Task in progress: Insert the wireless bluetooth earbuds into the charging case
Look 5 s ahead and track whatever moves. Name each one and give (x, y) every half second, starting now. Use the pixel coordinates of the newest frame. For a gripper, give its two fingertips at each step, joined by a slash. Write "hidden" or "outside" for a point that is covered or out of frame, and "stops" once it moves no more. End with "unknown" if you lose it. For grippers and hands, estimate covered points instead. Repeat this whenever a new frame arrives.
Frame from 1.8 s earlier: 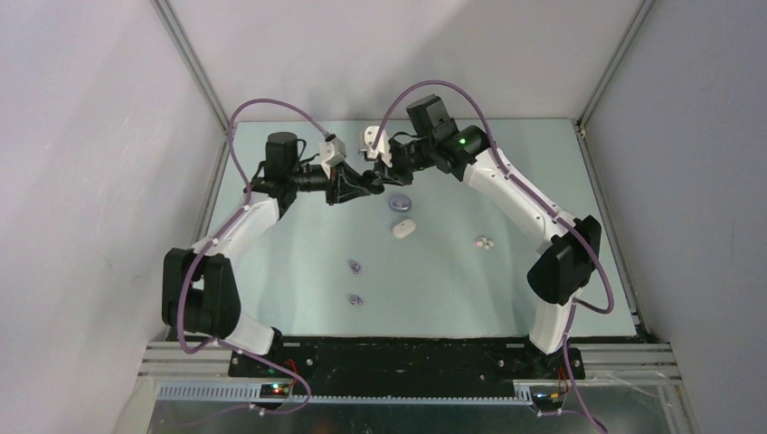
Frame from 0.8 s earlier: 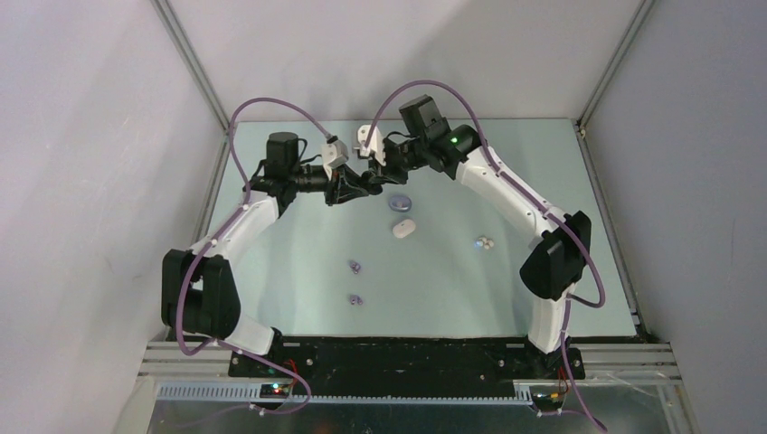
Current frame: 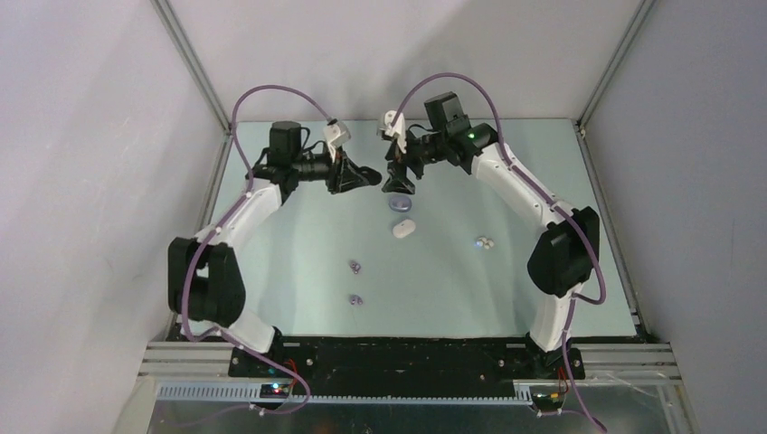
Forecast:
black charging case: (370, 176) (353, 199) (349, 203) (346, 206) (346, 206) (346, 206) (346, 206) hidden hidden hidden (346, 206)
white charging case: (404, 228) (404, 228) (404, 228) (404, 228) (403, 229) (405, 208) (403, 186) (392, 194) (386, 194) (387, 191) (386, 162)
robot's left gripper: (366, 176)/(368, 181) (350, 202)/(354, 200) (342, 211)/(353, 206) (310, 199)/(327, 197) (306, 186)/(323, 188) (315, 181)/(331, 190) (367, 170)/(369, 196) (386, 177)/(382, 194) (390, 185)/(385, 197) (391, 188)/(388, 194) (384, 161)/(386, 168)
robot's right gripper: (383, 189)/(386, 160) (416, 212)/(417, 198) (418, 229)/(413, 217) (414, 231)/(405, 215) (413, 235)/(404, 221) (407, 220)/(403, 210) (410, 191)/(408, 181) (401, 201)/(397, 189) (395, 201)/(392, 189) (396, 201)/(391, 184) (415, 157)/(418, 137)

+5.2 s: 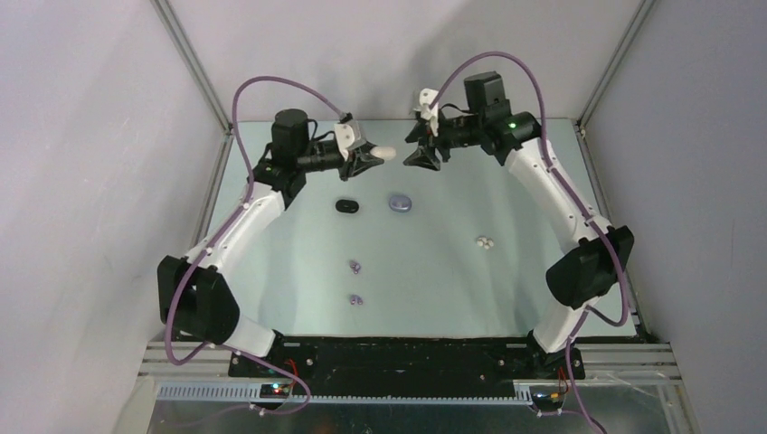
robot's right gripper: (405, 161)/(406, 141) (392, 173)/(392, 154) (389, 169)/(389, 161) (392, 152)/(393, 145) (385, 153)/(386, 145) (385, 154)/(385, 147) (385, 157)/(385, 150) (384, 158)/(385, 151) (385, 157)/(388, 142) (387, 142)/(391, 130) (384, 157)/(386, 138)

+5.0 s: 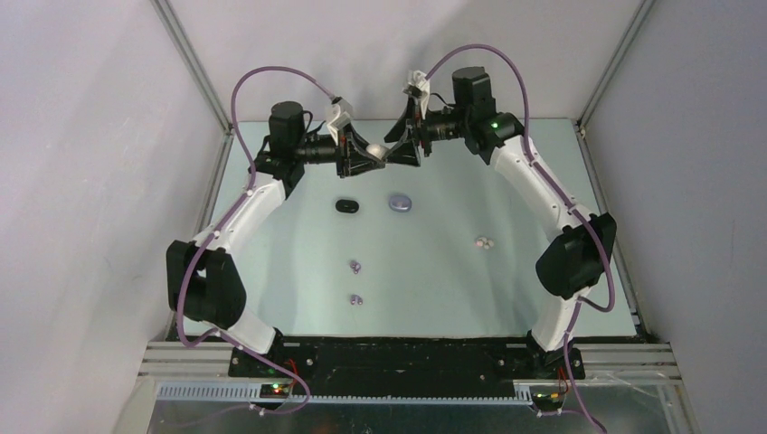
white charging case: (376, 151) (378, 151) (380, 148) (379, 144) (377, 140) (367, 139) stops
white earbud: (481, 242) (481, 242) (481, 242) (481, 242) (481, 242) (481, 242) (481, 242) (481, 242) (481, 243) (482, 246) (470, 230)
robot's left gripper: (385, 158)/(386, 163) (384, 156)/(386, 162) (385, 155)/(386, 161) (386, 150)/(388, 155) (379, 147)/(381, 151) (369, 146)/(371, 150) stops
robot's right gripper: (383, 158)/(385, 140) (385, 154)/(388, 139) (388, 142)/(393, 129) (399, 139)/(404, 123) (453, 188)/(455, 181) (465, 226)/(464, 221) (478, 231)/(474, 225) (479, 236)/(476, 230) (481, 241)/(478, 235) (483, 246)/(480, 240) (478, 241)/(477, 239)

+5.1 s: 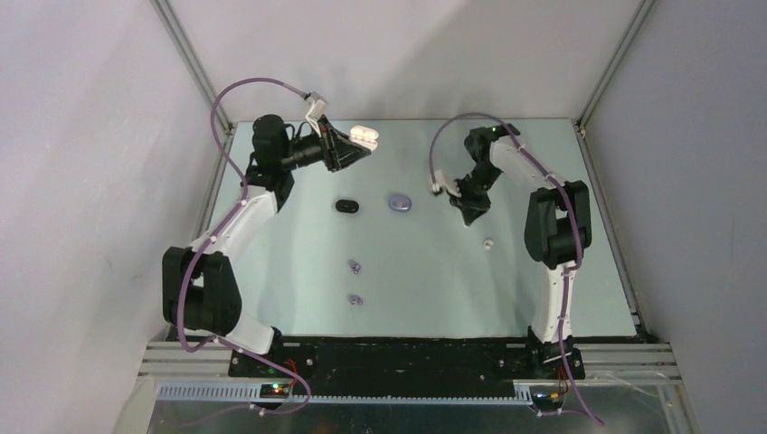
white charging case: (364, 138) (369, 124) stops
white earbud: (466, 225) (421, 139) (388, 111) (380, 117) (377, 120) (379, 121) stops
robot's left gripper: (367, 146)/(369, 149) (373, 130)/(375, 134) (377, 129)/(379, 133) stops
robot's right gripper: (467, 223)/(466, 221) (420, 134)/(421, 133) (389, 111)/(389, 109) (381, 115)/(381, 114) (376, 121)/(377, 119) (382, 121)/(382, 119) (379, 123)/(379, 122) (382, 129)/(383, 124) (382, 131)/(383, 123) (412, 127)/(413, 117) (458, 211)/(459, 202)

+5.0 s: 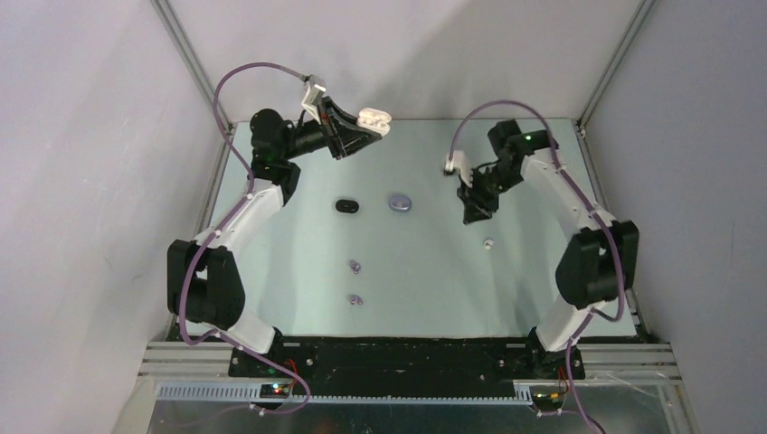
white charging case: (374, 121) (374, 123) (372, 125) (372, 126) (372, 127) (372, 127) (372, 126) (374, 128) (378, 136) (381, 146) (383, 154)
white earbud: (381, 126) (381, 128) (379, 130) (379, 131) (379, 132) (379, 131) (379, 131) (380, 133) (384, 141) (387, 151) (388, 159)
white earbud: (488, 243) (488, 243) (488, 243) (488, 244) (490, 245) (493, 246) (491, 243) (467, 210) (414, 152) (384, 144) (380, 152)
robot's left gripper: (380, 130)/(381, 134) (379, 131)/(380, 135) (377, 133)/(379, 137) (377, 136)/(379, 140) (377, 136)/(379, 140) (376, 136)/(378, 140) (376, 135)/(378, 139) (376, 135)/(378, 139) (383, 150)/(385, 154) (386, 151)/(387, 157) (387, 158)/(388, 164)
robot's right gripper: (464, 221)/(465, 214) (482, 238)/(480, 233) (480, 238)/(477, 234) (483, 243)/(480, 239) (488, 245)/(485, 241) (496, 244)/(493, 241) (495, 245)/(495, 244) (471, 193)/(471, 193) (411, 146)/(411, 146) (384, 142)/(384, 142) (380, 152)/(380, 152)

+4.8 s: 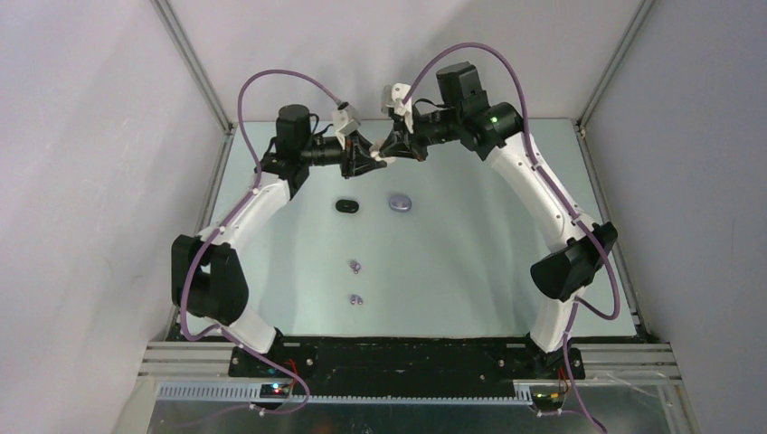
robot's right gripper: (379, 153)/(379, 153) (383, 148)/(383, 148) (383, 151)/(383, 151) (384, 152)/(384, 152) (386, 157)/(387, 148) (403, 159)/(409, 131) (393, 170)/(397, 142) (388, 156)/(395, 132) (383, 153)/(391, 131) stops

